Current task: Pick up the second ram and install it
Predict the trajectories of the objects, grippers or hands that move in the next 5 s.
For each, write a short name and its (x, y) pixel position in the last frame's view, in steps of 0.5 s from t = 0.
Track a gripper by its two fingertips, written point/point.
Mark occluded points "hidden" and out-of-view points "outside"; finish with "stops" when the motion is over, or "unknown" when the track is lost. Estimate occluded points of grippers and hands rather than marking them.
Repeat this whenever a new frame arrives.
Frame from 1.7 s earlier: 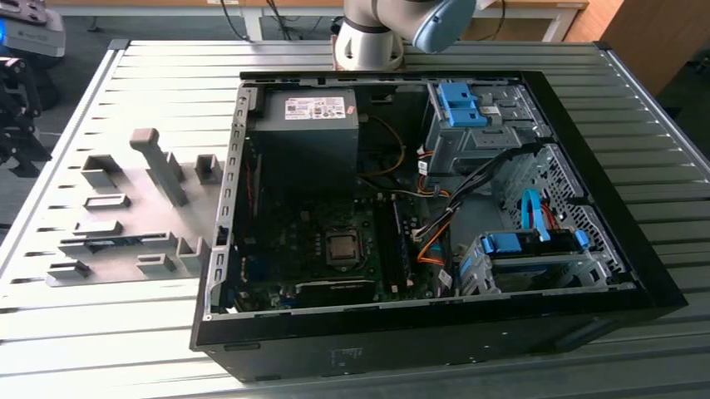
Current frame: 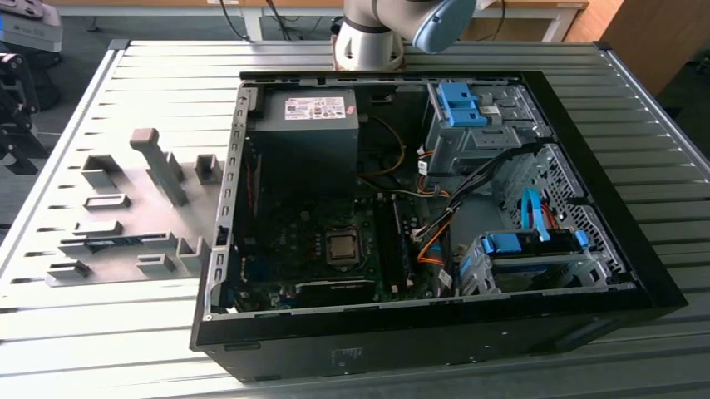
gripper: (43, 162)/(33, 177) (43, 162)/(32, 177) (44, 159)/(31, 179) (47, 152)/(24, 184) (49, 144)/(18, 188) (49, 136)/(10, 191) (49, 133)/(7, 192) (49, 134)/(8, 192) (49, 139)/(13, 189) stops

